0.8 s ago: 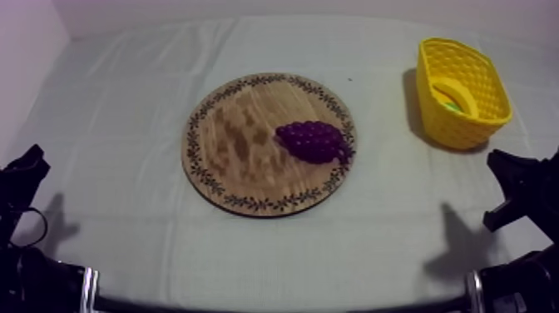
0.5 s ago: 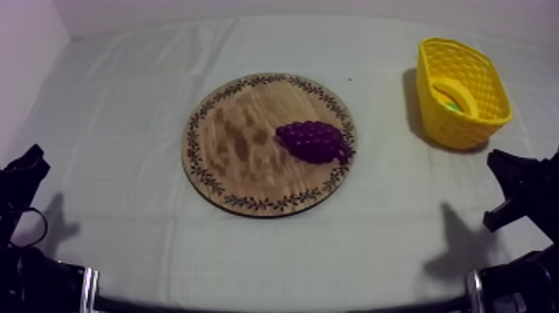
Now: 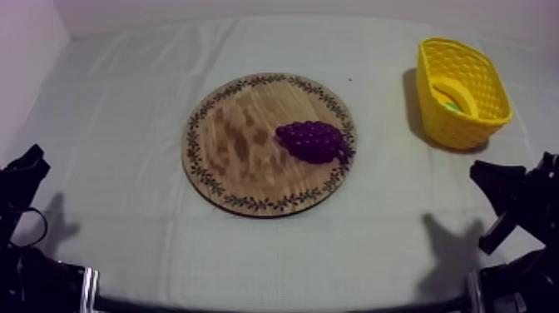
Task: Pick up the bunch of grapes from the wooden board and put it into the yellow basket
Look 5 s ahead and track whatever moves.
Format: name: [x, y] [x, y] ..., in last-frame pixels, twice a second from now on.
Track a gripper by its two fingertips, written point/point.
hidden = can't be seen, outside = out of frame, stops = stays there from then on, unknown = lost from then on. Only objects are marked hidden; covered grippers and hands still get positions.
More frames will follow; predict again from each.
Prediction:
purple grape bunch: [314, 143] [314, 143] [314, 143] [314, 143] [314, 143] [314, 143] [314, 143] [314, 143] [314, 143] [314, 143] [321, 83]
robot's right gripper: [479, 170]/[479, 169] [481, 167]/[481, 167] [476, 104]/[476, 104] [399, 25]/[399, 24] [355, 24]/[355, 23] [358, 66]/[364, 20] [348, 94]/[360, 40] [331, 137]/[345, 89] [319, 160]/[336, 116] [316, 157]/[330, 128] [319, 113]/[334, 82]

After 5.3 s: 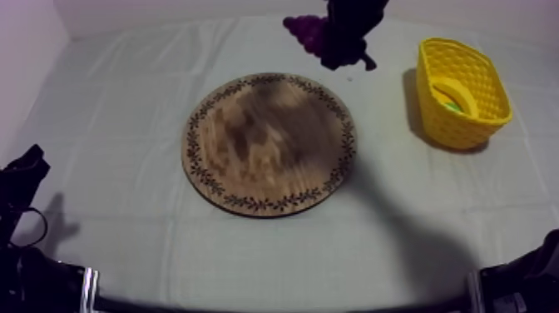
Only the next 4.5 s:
purple grape bunch: [327, 38] [404, 17] [485, 39] [485, 57] [453, 91] stops
robot's right gripper: [332, 63]/[351, 34] [399, 37]/[426, 18] [475, 52]/[503, 45] [475, 68]/[503, 64] [446, 89]/[478, 83] [459, 74]/[487, 70] [492, 66]/[499, 64] [502, 92]/[503, 92] [489, 130]/[489, 130] [491, 166]/[491, 166]

